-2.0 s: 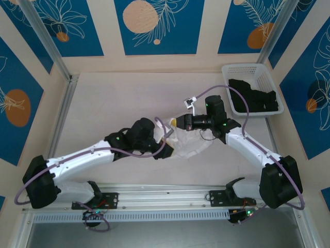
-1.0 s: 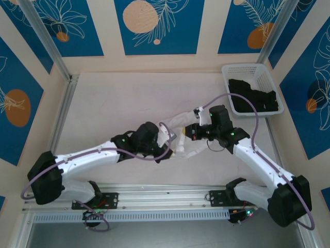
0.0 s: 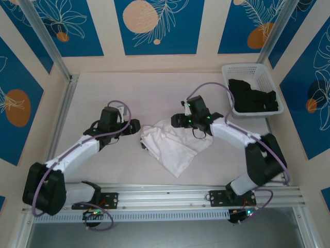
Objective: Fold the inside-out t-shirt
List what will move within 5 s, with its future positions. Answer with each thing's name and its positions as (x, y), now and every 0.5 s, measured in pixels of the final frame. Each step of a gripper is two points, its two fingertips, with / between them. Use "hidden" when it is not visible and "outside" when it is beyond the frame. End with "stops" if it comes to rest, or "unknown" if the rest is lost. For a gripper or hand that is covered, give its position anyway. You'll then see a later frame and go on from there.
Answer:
white t-shirt: (177, 142) (177, 143) (162, 96) (174, 126) (174, 126) (174, 126) (174, 126) (174, 127) (172, 128) (167, 131) (165, 134)
robot's left gripper: (128, 126)/(139, 124) (149, 136)/(151, 136) (136, 95)/(138, 96) (134, 135)/(144, 136) (150, 140)/(159, 143) (152, 138)/(153, 138) (155, 139)/(162, 143) (159, 135)/(159, 135) (142, 109)/(142, 109) (125, 101)/(125, 101) (121, 106)/(122, 106)
robot's right gripper: (174, 121)/(184, 120) (175, 126)/(176, 126) (188, 86)/(188, 86) (188, 133)/(197, 131) (169, 136)/(178, 133) (178, 127)/(179, 127) (188, 124)/(189, 124) (196, 129)/(196, 129) (202, 131)/(202, 131) (210, 130)/(210, 130) (201, 132)/(201, 131)

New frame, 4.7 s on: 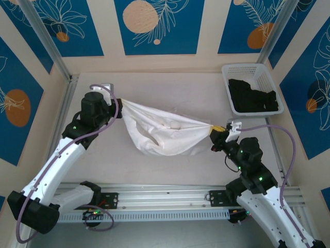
white t-shirt: (165, 132) (165, 136) (165, 138) stops
robot's left gripper: (119, 100)/(119, 100) (126, 111)/(126, 111) (133, 109)/(133, 109) (132, 110)/(132, 110) (126, 112)/(133, 111) (156, 130)/(162, 132) (161, 129)/(168, 131) (167, 126)/(167, 127) (162, 122)/(162, 122) (158, 114)/(158, 114) (157, 114)/(157, 114)
robot's right gripper: (212, 127)/(212, 126) (194, 145)/(196, 145) (172, 138)/(182, 131) (164, 131)/(165, 131) (168, 119)/(169, 119) (169, 119)/(169, 119) (171, 118)/(171, 118) (172, 118)/(172, 118) (170, 119)/(171, 118) (166, 133)/(174, 125) (160, 129)/(162, 128)

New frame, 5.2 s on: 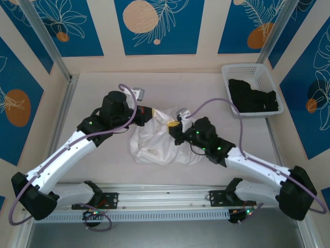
robot's left gripper: (153, 111)/(153, 111) (149, 109)/(149, 109) (140, 122)/(147, 122) (151, 128)/(157, 128) (158, 126)/(164, 125) (160, 119)/(160, 119) (153, 123)/(153, 123) (152, 122)/(152, 122) (151, 121)/(151, 121) (143, 117)/(143, 117) (144, 125)/(146, 125)
robot's right gripper: (168, 125)/(168, 125) (172, 128)/(172, 128) (169, 128)/(169, 128) (169, 127)/(169, 127) (169, 126)/(169, 126) (176, 122)/(176, 122) (174, 124)/(174, 124) (172, 133)/(177, 129) (161, 132)/(163, 130) (162, 136)/(162, 135) (158, 138)/(158, 138)

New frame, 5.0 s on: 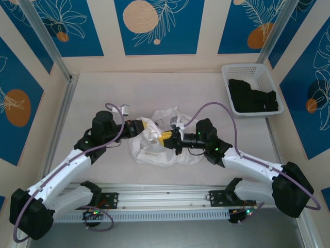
robot's left gripper: (143, 125)/(146, 124) (150, 127)/(153, 126) (148, 123)/(148, 123) (148, 123)/(148, 123) (149, 125)/(149, 125) (145, 123)/(146, 123) (139, 127)/(145, 127) (140, 129)/(147, 128) (146, 124)/(146, 124) (142, 118)/(142, 118) (143, 122)/(143, 122)
robot's right gripper: (159, 139)/(159, 138) (157, 138)/(157, 138) (165, 136)/(165, 136) (165, 134)/(169, 131) (155, 134)/(160, 126) (155, 126)/(155, 126) (158, 120)/(158, 120) (162, 127)/(162, 126) (169, 128)/(169, 128) (176, 131)/(176, 130) (172, 149)/(175, 143)

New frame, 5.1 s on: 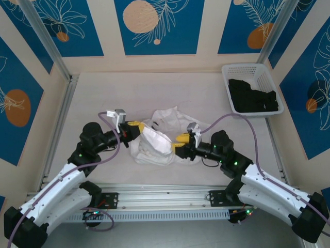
robot's left gripper: (143, 124)/(143, 124) (144, 126)/(144, 126) (143, 127)/(143, 127) (143, 127)/(143, 127) (135, 129)/(142, 131) (142, 135)/(149, 136) (146, 132)/(146, 132) (138, 126)/(138, 126) (141, 132)/(142, 133) (134, 129)/(143, 132) (145, 130)/(155, 136)
robot's right gripper: (172, 145)/(176, 138) (165, 134)/(170, 128) (158, 143)/(160, 138) (156, 135)/(156, 135) (157, 120)/(158, 119) (156, 119)/(156, 119) (157, 117)/(157, 117) (169, 110)/(169, 109) (168, 112)/(169, 112) (168, 113)/(168, 113) (166, 114)/(167, 114)

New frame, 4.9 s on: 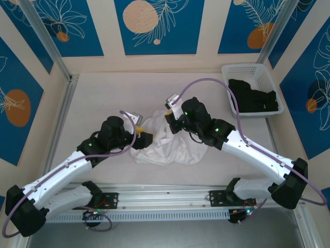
robot's left gripper: (143, 130)/(153, 135) (152, 132)/(164, 139) (137, 127)/(144, 129) (137, 129)/(137, 129) (153, 140)/(153, 140) (151, 139)/(151, 139) (148, 138)/(154, 142) (139, 131)/(150, 140) (140, 127)/(151, 136) (147, 122)/(155, 129) (150, 124)/(151, 125)
robot's right gripper: (167, 114)/(167, 114) (165, 116)/(165, 115) (167, 114)/(167, 114) (168, 113)/(169, 112) (174, 117)/(174, 116) (181, 114)/(181, 113) (173, 108)/(173, 108) (168, 106)/(168, 106) stops

